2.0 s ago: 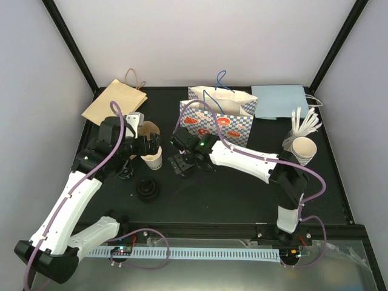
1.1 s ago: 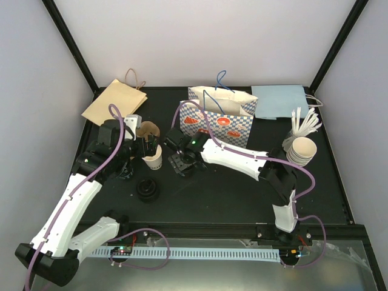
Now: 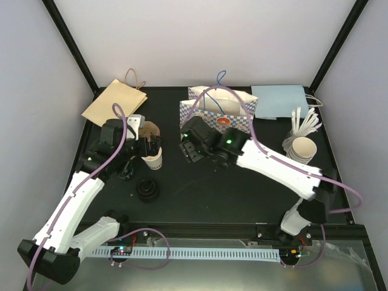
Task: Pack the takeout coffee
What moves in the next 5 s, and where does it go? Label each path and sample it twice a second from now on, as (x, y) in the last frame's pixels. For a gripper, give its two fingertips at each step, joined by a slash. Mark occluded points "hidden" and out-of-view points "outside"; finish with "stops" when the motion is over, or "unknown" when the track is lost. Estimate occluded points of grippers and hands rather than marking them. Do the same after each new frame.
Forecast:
blue checkered paper bag: (216, 124) (216, 124) (216, 124) (216, 124) (215, 126) (213, 128) (212, 130) (212, 129) (214, 141) (215, 150) (213, 155)
black lidded cup with lettering: hidden (230, 109) (238, 100) (223, 102) (215, 113) (213, 125) (212, 130) (214, 135) (215, 154) (217, 166) (219, 168)
black lidded cup: hidden hidden hidden hidden hidden (199, 134) (199, 135) (199, 139) (199, 143) (199, 148) (197, 155)
brown pulp cup carrier: hidden hidden hidden hidden hidden hidden hidden (209, 140) (210, 140) (210, 143) (209, 149)
robot's left gripper: (140, 137)/(162, 139) (157, 110)/(177, 111) (170, 93)/(192, 96) (165, 95)/(188, 100) (174, 86)/(195, 94) (187, 79)/(201, 98) (196, 93)/(201, 112) (200, 102)/(200, 103) (196, 101)/(196, 102) (196, 129)/(196, 130) (197, 136)/(197, 136)
robot's right gripper: (185, 148)/(202, 138) (227, 117)/(249, 108) (234, 102)/(256, 97) (214, 107)/(233, 101) (209, 120)/(226, 113) (209, 130)/(225, 122) (209, 133)/(225, 126) (209, 139)/(225, 130) (210, 157)/(224, 147) (218, 171)/(232, 160) (221, 165)/(237, 156)

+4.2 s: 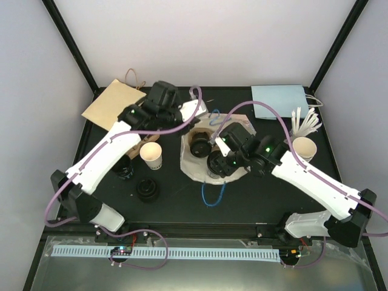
blue checkered paper bag: (216, 148) (214, 152) (213, 157) (211, 162) (212, 168) (215, 170) (217, 174) (219, 175) (220, 174) (220, 171) (220, 168)
black lidded cup with lettering: (216, 165) (218, 167) (220, 169) (222, 172) (223, 175) (226, 170) (232, 168) stops
black lidded cup: (200, 145) (198, 151) (196, 157) (195, 163) (195, 166) (198, 168) (199, 171) (201, 171) stops
brown pulp cup carrier: (210, 140) (209, 146) (208, 152) (207, 157) (208, 159) (213, 161) (215, 164) (216, 165) (216, 165) (216, 163) (216, 161)
robot's left gripper: (198, 120)/(199, 121) (196, 134)/(196, 134) (194, 133)/(195, 133) (188, 133)/(188, 134) (188, 142)/(188, 143) (192, 153)/(193, 153) (195, 157)/(195, 158) (195, 158)/(195, 159) (194, 156)/(194, 157) (192, 154)/(192, 154) (191, 153)/(191, 154)
robot's right gripper: (212, 167)/(226, 156) (221, 162)/(236, 152) (217, 169)/(231, 159) (212, 174)/(223, 159) (217, 189)/(220, 171) (219, 180)/(222, 163) (221, 176)/(224, 160) (225, 181)/(228, 165) (230, 180)/(234, 164) (234, 181)/(239, 164) (227, 177)/(233, 160)

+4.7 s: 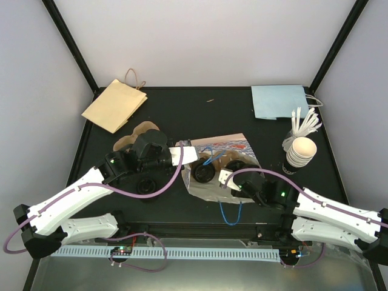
blue checkered paper bag: (221, 169) (219, 167) (217, 165) (216, 163) (218, 165) (215, 170) stops
black lidded cup with lettering: (236, 170) (233, 168) (230, 165) (229, 163) (228, 171) (222, 179) (220, 177) (222, 169) (222, 164) stops
black lidded cup: (203, 170) (202, 169) (201, 169) (200, 169) (200, 170) (193, 169) stops
brown pulp cup carrier: (216, 162) (215, 161) (214, 160) (213, 159) (212, 159) (210, 162) stops
robot's left gripper: (191, 153)/(191, 153) (191, 153)/(191, 153) (189, 150)/(189, 151) (188, 149)/(188, 150) (190, 148)/(190, 149) (191, 141)/(191, 141) (190, 149)/(190, 149) stops
robot's right gripper: (233, 181)/(238, 164) (223, 174)/(231, 157) (218, 173)/(227, 157) (218, 171)/(228, 156) (218, 181)/(226, 165) (208, 192)/(214, 175) (208, 188)/(215, 172) (214, 181)/(222, 166) (216, 177)/(226, 162) (217, 175)/(227, 161) (215, 173)/(226, 160)

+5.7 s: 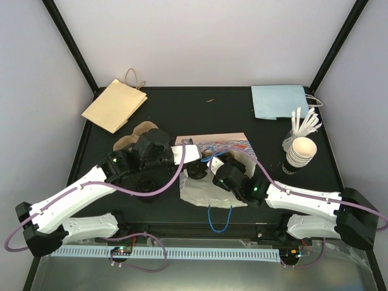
blue checkered paper bag: (216, 169) (218, 167) (217, 152) (215, 139) stops
black lidded cup with lettering: (225, 161) (225, 159) (223, 154) (220, 149) (220, 146) (220, 147) (220, 146) (220, 146) (219, 146) hidden hidden
black lidded cup: (197, 168) (198, 166) (198, 159) (198, 152) (199, 149) (199, 148) stops
brown pulp cup carrier: (211, 161) (211, 159) (210, 156) (210, 155) hidden (210, 150) (210, 150) (210, 150) (210, 150) hidden hidden
robot's left gripper: (193, 152)/(194, 153) (195, 150)/(196, 150) (199, 134)/(199, 135) (196, 121)/(196, 121) stops
robot's right gripper: (217, 172)/(227, 159) (217, 170)/(227, 156) (216, 158)/(226, 145) (214, 151)/(225, 139) (214, 150)/(225, 140) (215, 153)/(227, 143) (214, 150)/(226, 141) (213, 151)/(225, 141) (214, 151)/(226, 141) (213, 151)/(224, 141) (211, 150)/(223, 140)

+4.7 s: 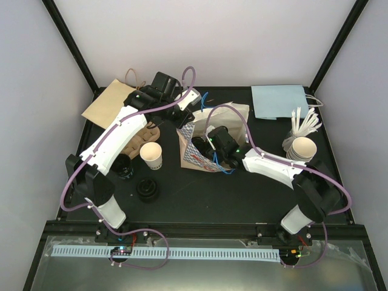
blue checkered paper bag: (213, 138) (213, 138) (214, 138) (214, 140) (215, 146) (216, 155) (217, 164) (218, 162) (218, 158) stops
black lidded cup: (199, 145) (199, 145) (200, 146) (200, 150) (202, 160) (199, 162) stops
robot's left gripper: (194, 119)/(194, 119) (193, 119)/(194, 120) (193, 120)/(194, 120) (192, 122)/(193, 122) (190, 126)/(190, 127) (194, 143)/(195, 144) (194, 145)/(194, 146) (193, 146)/(194, 147) (193, 146)/(194, 147) (196, 145)/(197, 146) (197, 145)/(197, 146)
robot's right gripper: (212, 151)/(224, 141) (210, 149)/(222, 139) (211, 150)/(225, 139) (213, 150)/(231, 134) (213, 166)/(228, 146) (204, 198)/(211, 174) (204, 180)/(216, 157) (212, 171)/(228, 153) (213, 166)/(235, 158) (209, 160)/(230, 157) (209, 160)/(230, 158)

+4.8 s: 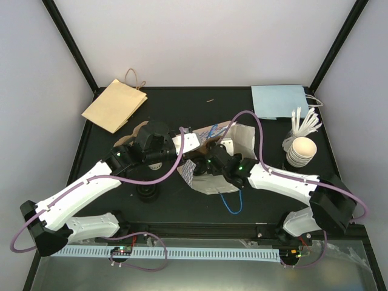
blue checkered paper bag: (218, 158) (216, 155) (217, 155) (215, 150) (210, 143) (205, 137) (200, 131) stops
black lidded cup with lettering: (216, 150) (215, 149) (215, 149) (216, 143) (220, 144) (224, 145) (228, 146) (223, 167) (219, 185) (220, 188) (219, 190)
robot's left gripper: (197, 145)/(197, 146) (197, 145)/(198, 146) (197, 145)/(198, 146) (198, 143)/(198, 144) (197, 125)/(197, 125) (183, 111)/(187, 115) (170, 102)/(184, 114) (173, 148)/(190, 161) (188, 171)/(202, 176) (191, 173)/(205, 178) (197, 175)/(206, 178)
robot's right gripper: (210, 160)/(231, 158) (209, 162)/(231, 160) (211, 163)/(229, 160) (216, 156)/(234, 153) (223, 139)/(242, 132) (235, 127)/(257, 117) (228, 159)/(244, 146) (220, 190)/(235, 181) (222, 197)/(238, 188) (217, 196)/(236, 185) (214, 188)/(233, 176)

